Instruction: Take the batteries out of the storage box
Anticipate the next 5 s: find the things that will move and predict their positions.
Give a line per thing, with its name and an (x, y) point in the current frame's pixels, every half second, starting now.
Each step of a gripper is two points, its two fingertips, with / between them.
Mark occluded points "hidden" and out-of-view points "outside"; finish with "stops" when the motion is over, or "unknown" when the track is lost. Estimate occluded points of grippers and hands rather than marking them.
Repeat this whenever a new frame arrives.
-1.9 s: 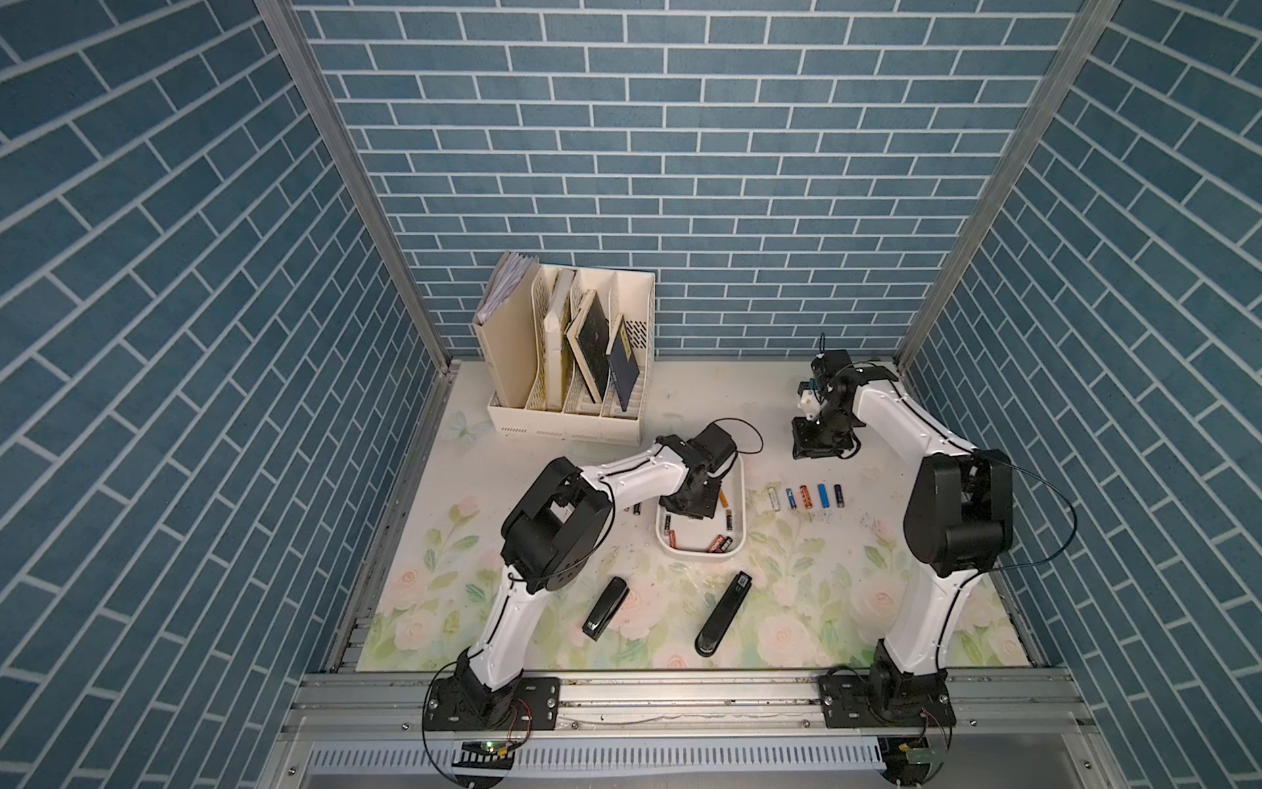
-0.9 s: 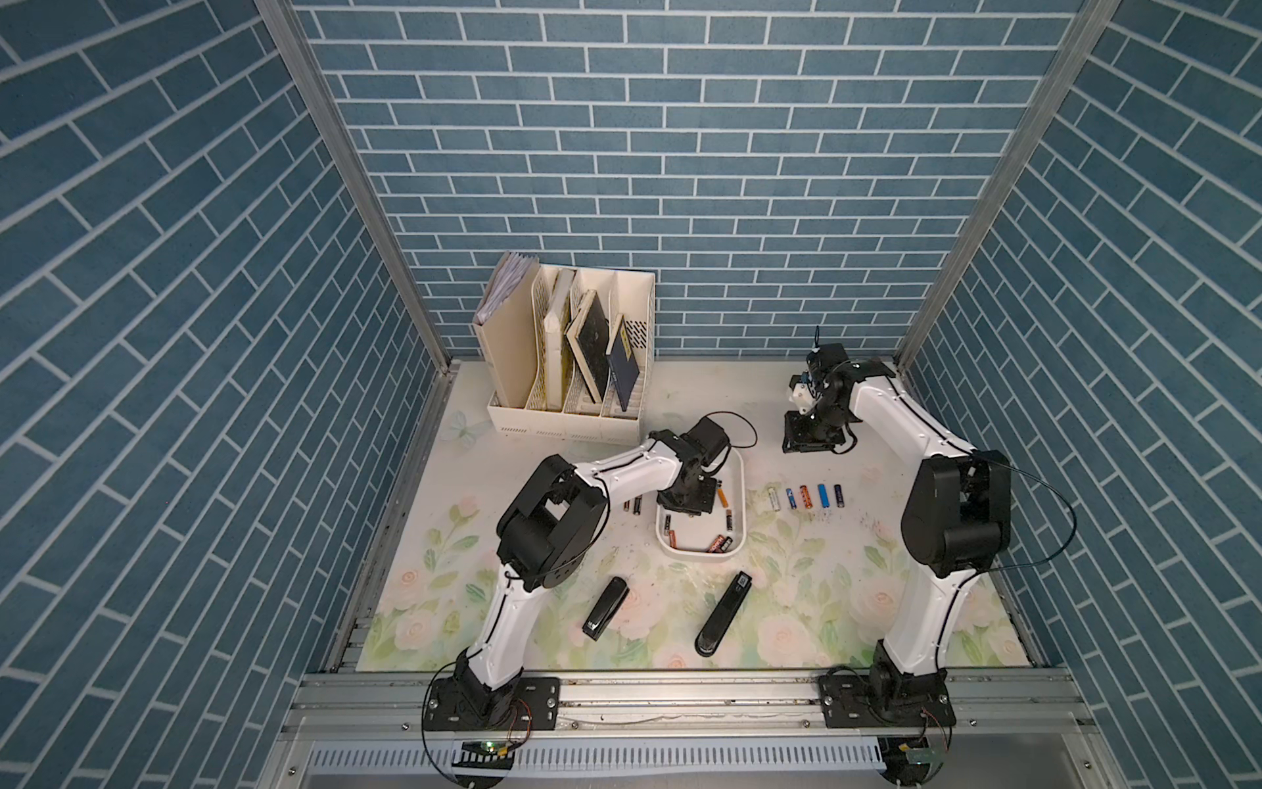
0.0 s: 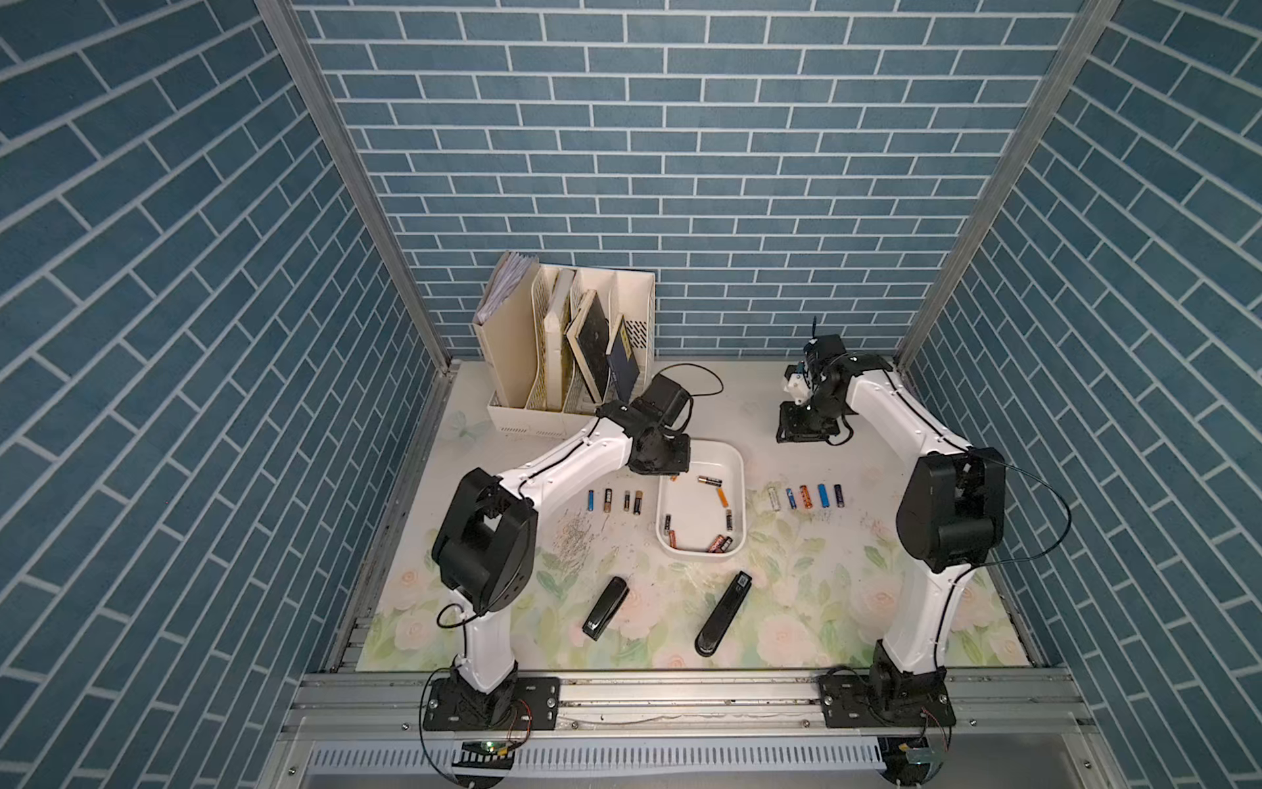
robot's left gripper: (673, 466)/(679, 466) (597, 474)/(603, 474) (571, 497)/(577, 496) (572, 502)/(578, 502) (571, 506)/(581, 505) (570, 498)/(585, 497) (571, 478)/(588, 475) (575, 473)/(594, 470) (581, 484)/(600, 481) stops
robot's right gripper: (777, 440)/(792, 440) (771, 438)/(786, 438) (772, 440)/(787, 440) (773, 440)/(788, 439) (773, 441)/(789, 440) (773, 441)/(789, 440) (752, 444)/(768, 443) (717, 471)/(733, 466) (712, 495)/(727, 489) (710, 501)/(724, 494) (709, 503)/(717, 499)

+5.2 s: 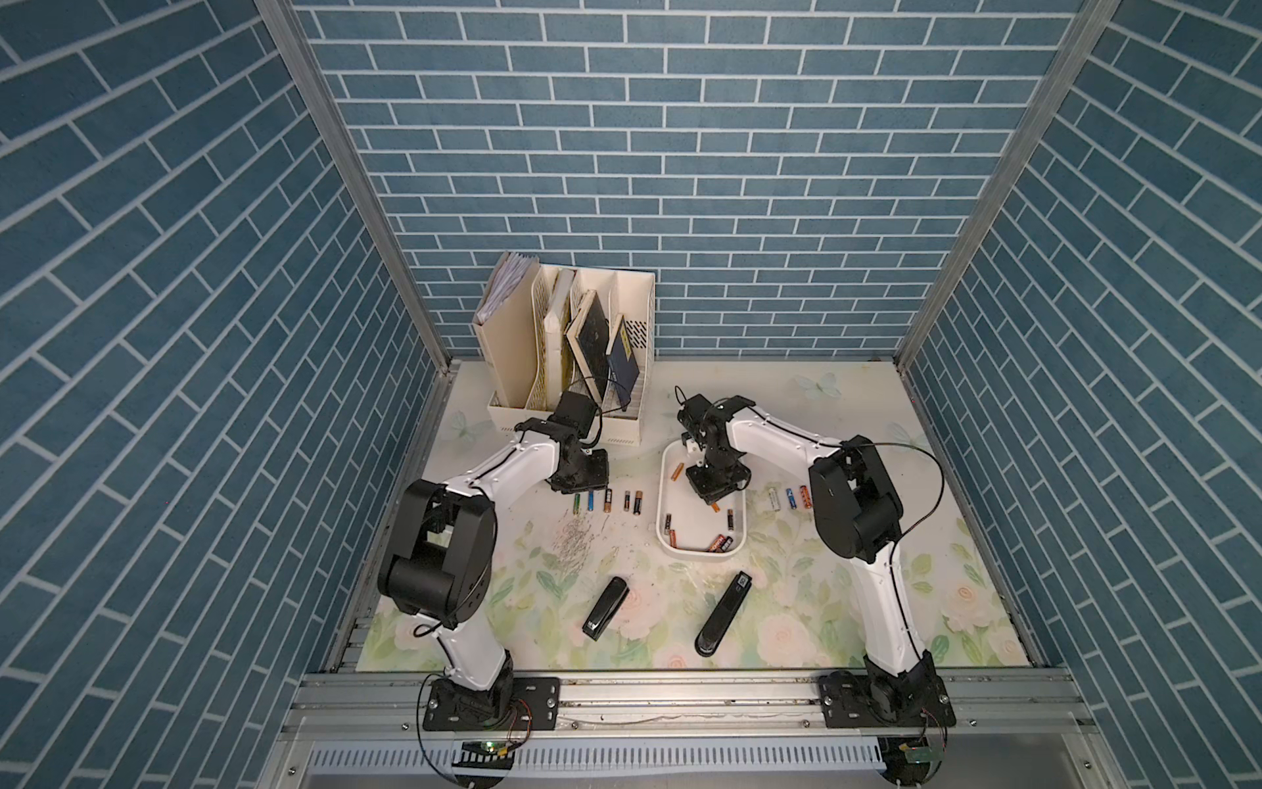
orange battery: (714, 503) (706, 505) (704, 493) (735, 469) (793, 473) (845, 482) (858, 493) stops
robot's left gripper: (587, 485)/(606, 483) (589, 486)/(608, 484) (590, 488)/(609, 486) (592, 487)/(611, 485) (595, 488)/(614, 485) (600, 487)/(619, 485) (602, 493)/(620, 491) (601, 497)/(619, 495) (599, 499)/(618, 497) (599, 497)/(617, 494) (612, 474)/(631, 473)
robot's right gripper: (707, 502)/(713, 500) (704, 503)/(708, 502) (699, 489)/(702, 488) (727, 464)/(731, 463) (797, 467)/(801, 467) (848, 479)/(852, 480) (857, 491)/(861, 491) (854, 492)/(858, 493) (853, 496)/(858, 496) (851, 495)/(860, 496) (841, 475)/(853, 475)

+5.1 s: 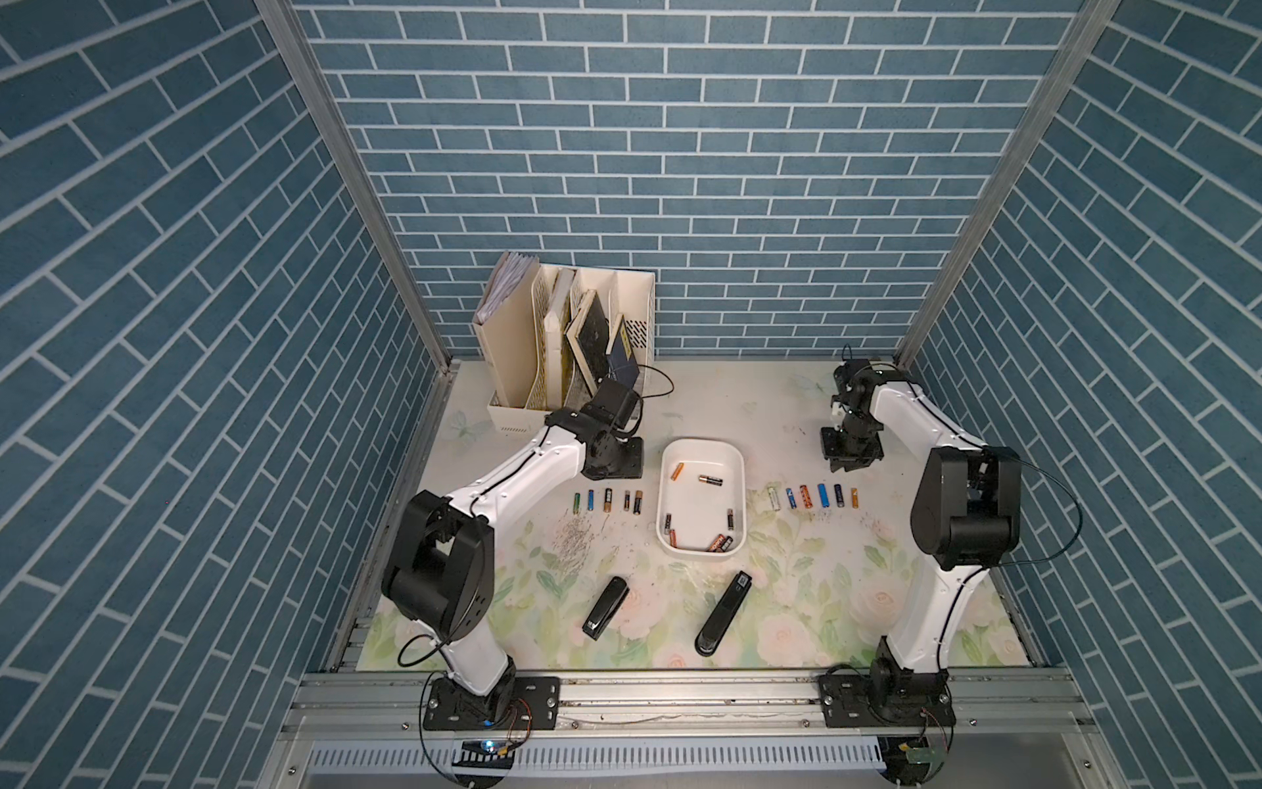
robot's left gripper: (619, 469)/(639, 469) (683, 474)/(711, 477) (693, 475)/(730, 477) (699, 472)/(731, 473) (696, 475)/(724, 477) (700, 479)/(716, 481) (695, 480)/(714, 482) (693, 487)/(714, 490) (698, 493)/(707, 494) stops
robot's right gripper: (833, 470)/(845, 470) (792, 463)/(804, 462) stops

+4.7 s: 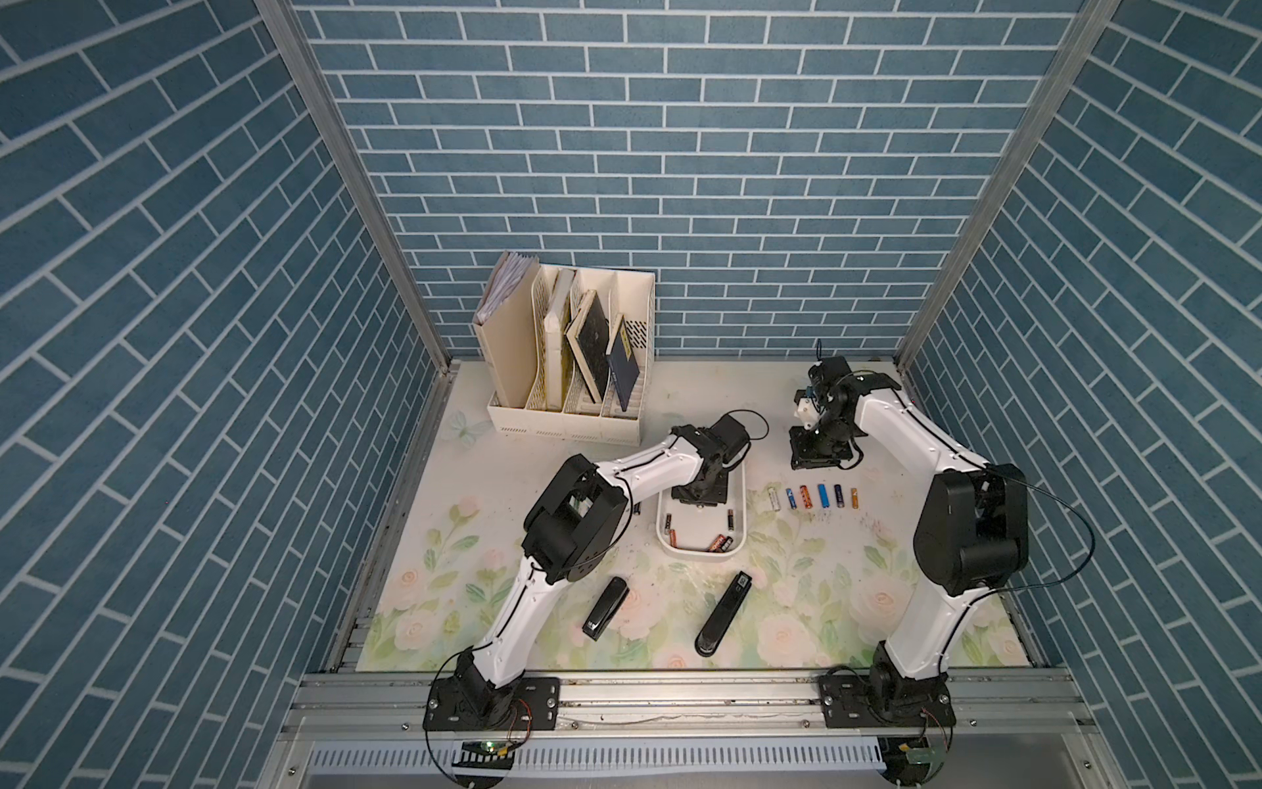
black and gold battery: hidden hidden (710, 511) (715, 516) (718, 519) (714, 515) (710, 510) (706, 505) hidden hidden (558, 505)
robot's left gripper: (696, 498)/(707, 499) (699, 499)/(708, 500) (698, 483)/(706, 483) (698, 491)/(715, 492) (711, 512)/(726, 514) (710, 512)/(722, 514) (707, 513)/(715, 515) (700, 504)/(707, 505) (662, 477)/(670, 477) (581, 482)/(589, 481) (555, 505)/(563, 504)

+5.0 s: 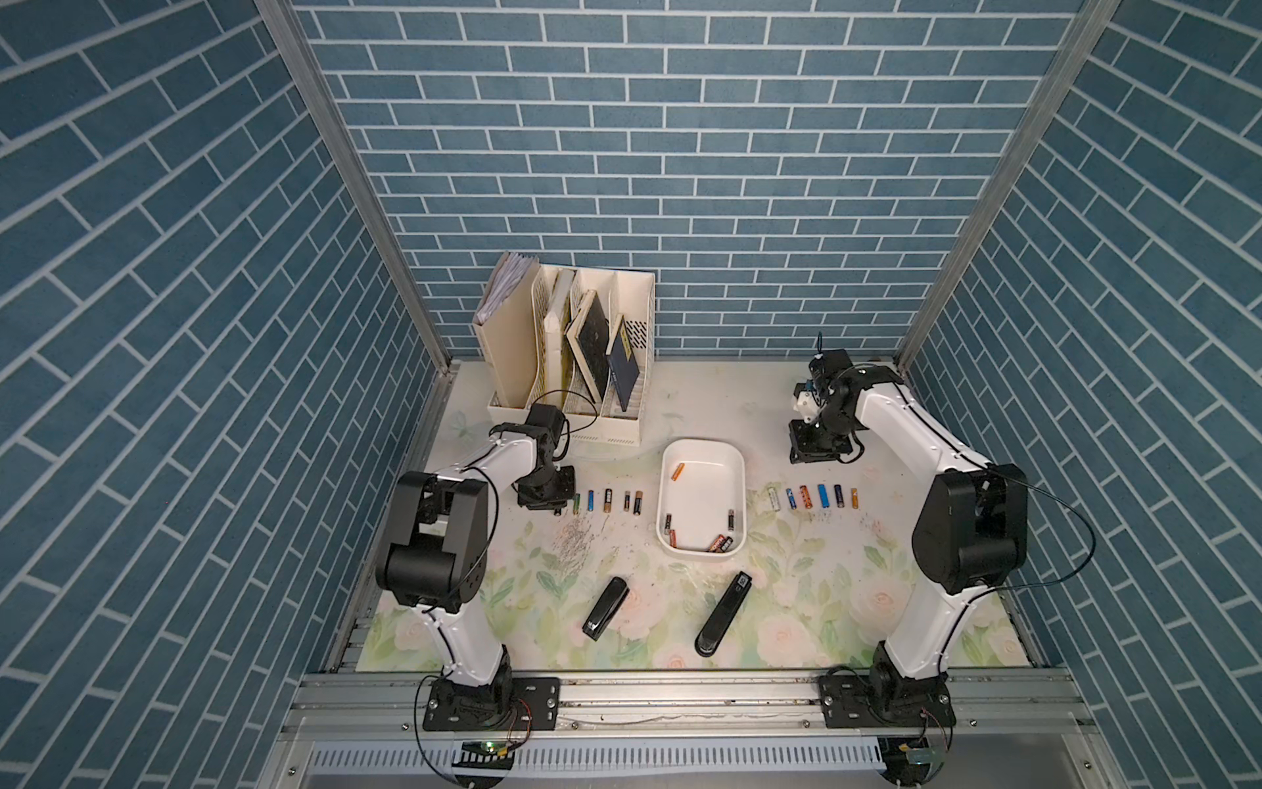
robot's left gripper: (556, 506)/(563, 505) (557, 508)/(565, 507) (556, 505)/(569, 504) (556, 485)/(572, 483) (565, 475)/(585, 472) (568, 492)/(588, 489) stops
robot's right gripper: (791, 460)/(803, 460) (792, 461)/(804, 461) (792, 462)/(804, 461) (781, 458)/(793, 458) (700, 487)/(712, 485) (670, 511)/(681, 510) (665, 517)/(676, 516) (667, 516)/(677, 515) (674, 515)/(676, 514) (680, 511)/(683, 510) (677, 509)/(690, 507)

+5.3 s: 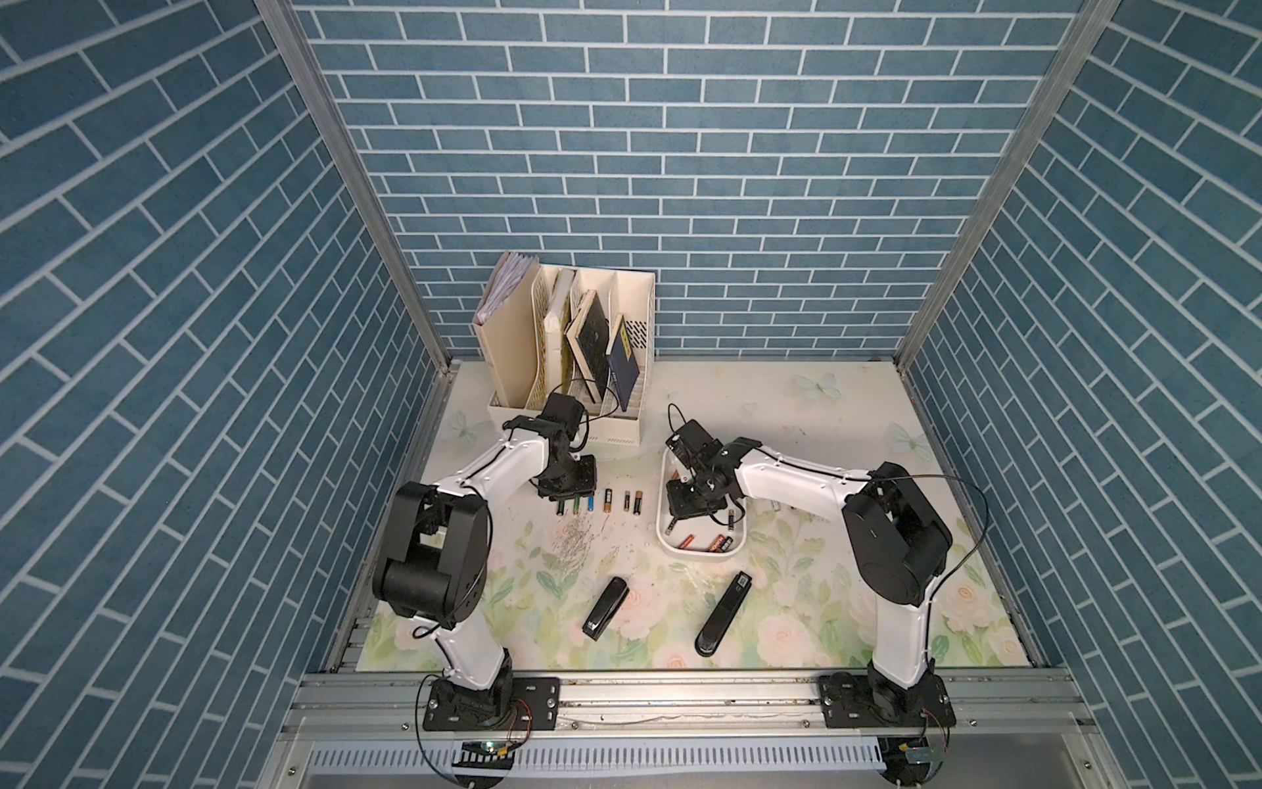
robot's left gripper: (576, 495)/(594, 493) (577, 496)/(595, 493) (578, 496)/(595, 494) (578, 496)/(595, 494) (579, 496)/(596, 494) (581, 496)/(598, 494) (582, 494)/(599, 492) (587, 496)/(604, 495) (591, 495)/(608, 493) (592, 496)/(610, 494) (609, 471)/(629, 470)
robot's right gripper: (671, 512)/(685, 509) (668, 525)/(684, 522) (671, 527)/(683, 525) (681, 524)/(685, 523) (688, 513)/(691, 513) (716, 479)/(719, 479) (764, 497)/(768, 497) (783, 546)/(787, 546) stops

